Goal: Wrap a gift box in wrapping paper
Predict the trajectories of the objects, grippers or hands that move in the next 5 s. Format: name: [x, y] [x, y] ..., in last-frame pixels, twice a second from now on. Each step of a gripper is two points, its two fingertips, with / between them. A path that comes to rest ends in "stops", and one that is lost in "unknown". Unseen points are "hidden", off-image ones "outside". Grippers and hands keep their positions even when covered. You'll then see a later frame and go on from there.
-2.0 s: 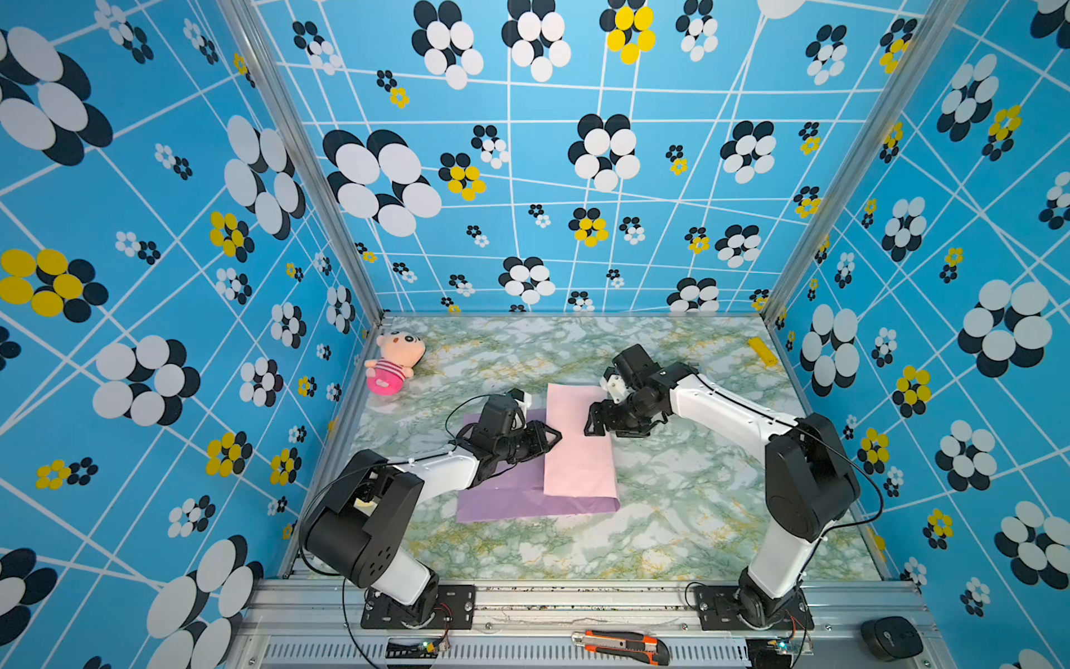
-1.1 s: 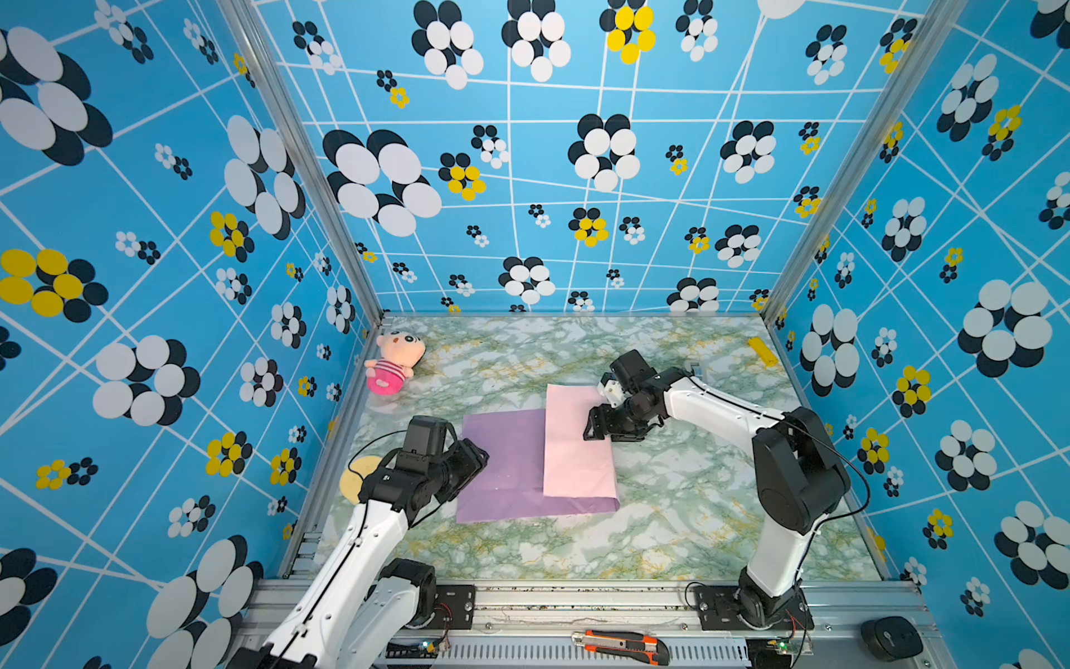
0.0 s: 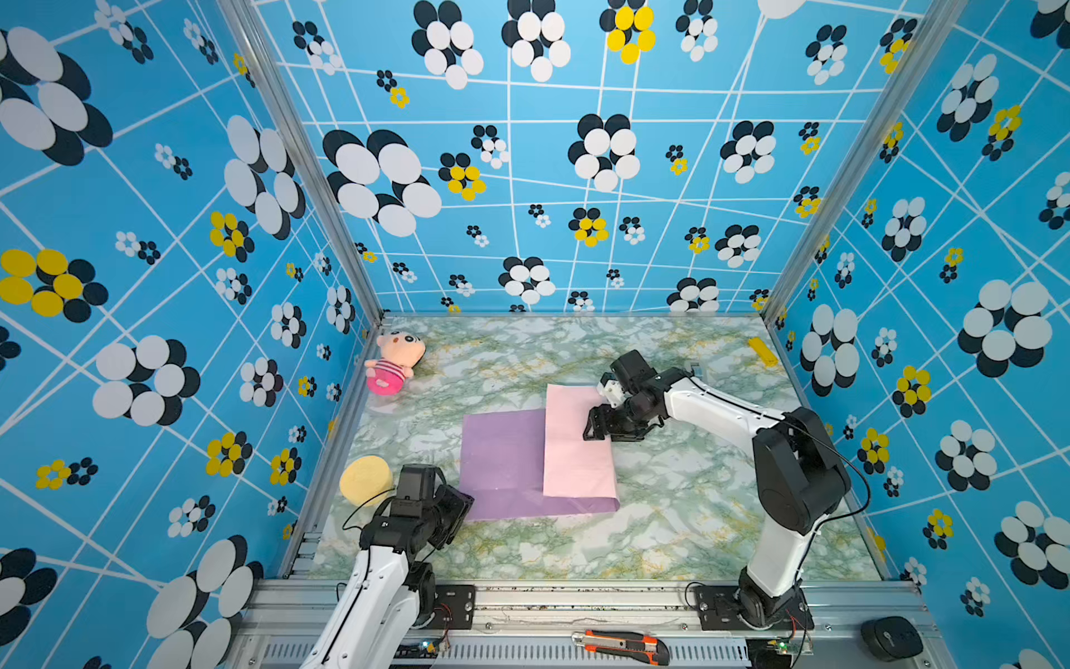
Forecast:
pink and purple wrapping paper: [542, 457] [542, 455] [545, 450] [553, 449] [567, 447] [573, 447] [577, 448] stops
robot's left gripper: [461, 519]/[471, 500] [467, 501]/[473, 489] [470, 484]/[470, 484] [499, 464]/[500, 464] [538, 460]/[538, 460] [555, 465]/[555, 465] [557, 477]/[558, 478] [580, 479]/[581, 481] [585, 482]/[586, 483] [588, 481]/[589, 482] [596, 476]/[599, 480]

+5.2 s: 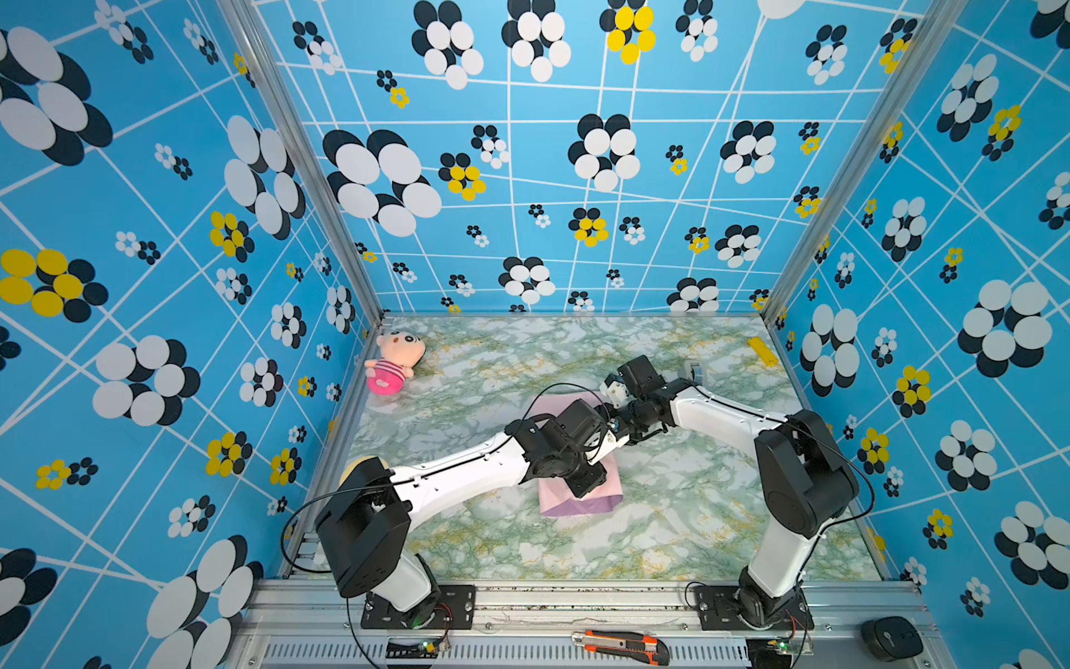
robot's left gripper: [593, 467]/[603, 480] [516, 441]/[538, 438] [536, 450]/[555, 442] [546, 448]/[565, 442] [552, 441]/[572, 436] [549, 440]/[571, 434] [536, 450]/[556, 443] [549, 447]/[569, 442] stops

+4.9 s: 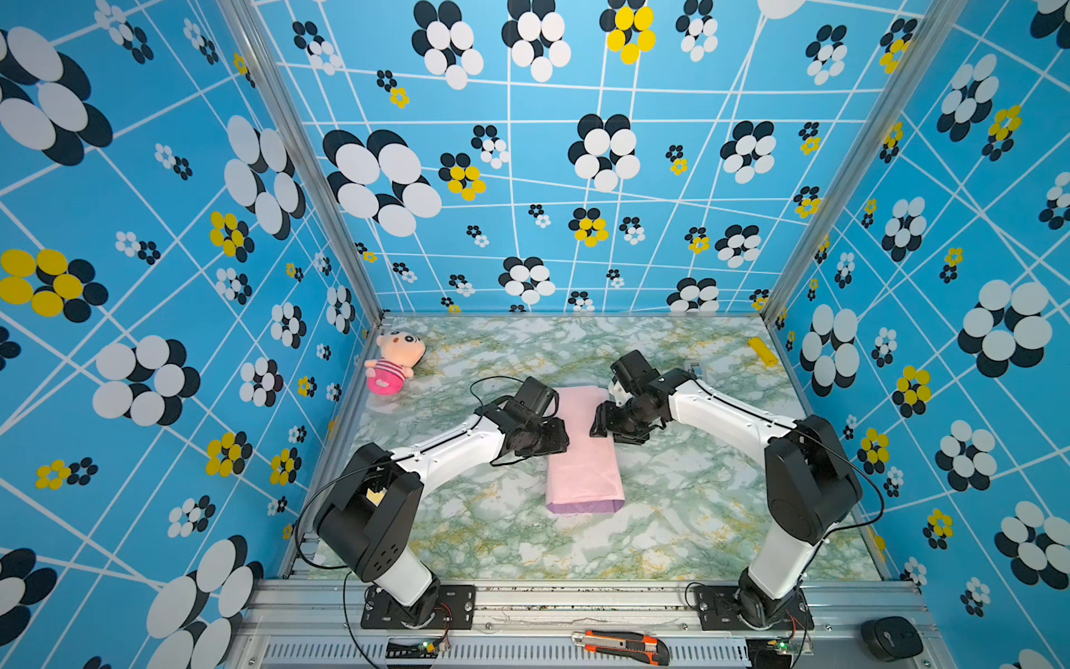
robot's right gripper: [592, 434]/[613, 439] [590, 428]/[616, 433] [591, 436]/[618, 439] [598, 437]/[610, 438] [599, 437]/[610, 438] [596, 435]/[612, 438] [593, 427]/[618, 435] [586, 421]/[608, 425] [592, 406]/[610, 411] [591, 398]/[606, 402] [599, 400]/[607, 401]

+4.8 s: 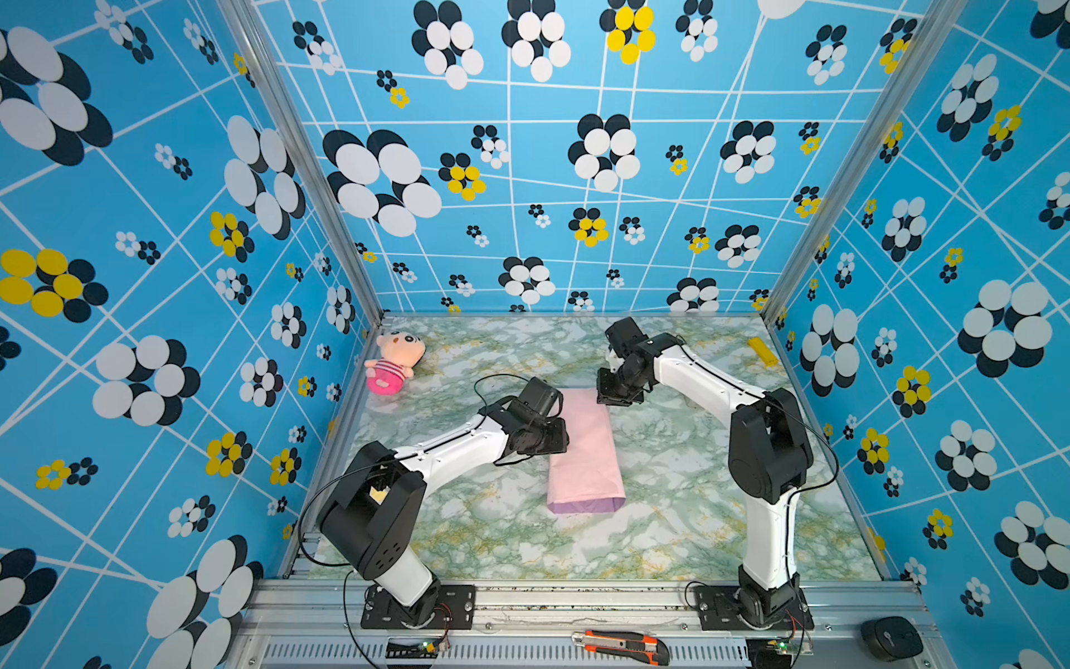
robot's right gripper: [598, 401]/[606, 402] [591, 402]/[619, 408] [577, 406]/[610, 417] [579, 407]/[600, 414] [588, 376]/[615, 385] [589, 432]/[613, 438] [590, 448]/[620, 455] [596, 472]/[618, 479] [590, 433]/[616, 440] [591, 434]/[607, 438] [583, 423]/[606, 428]

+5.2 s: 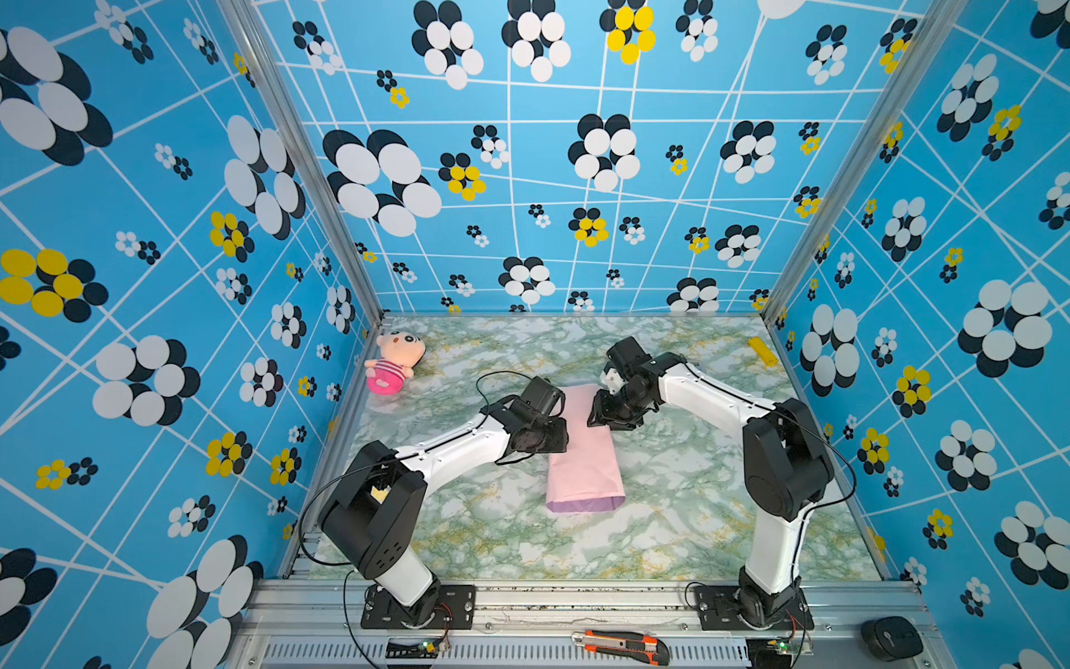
robot's left gripper: [548, 440]/[567, 439] [547, 423]/[568, 422] [570, 419]/[587, 419] [576, 429]/[588, 429] stops
robot's right gripper: [589, 425]/[605, 428] [590, 424]/[604, 428] [590, 424]/[604, 428] [590, 424]/[604, 428] [590, 424]/[604, 428] [590, 424]/[606, 428] [619, 402]/[641, 410] [706, 379]/[717, 388] [697, 375]/[707, 382] stops

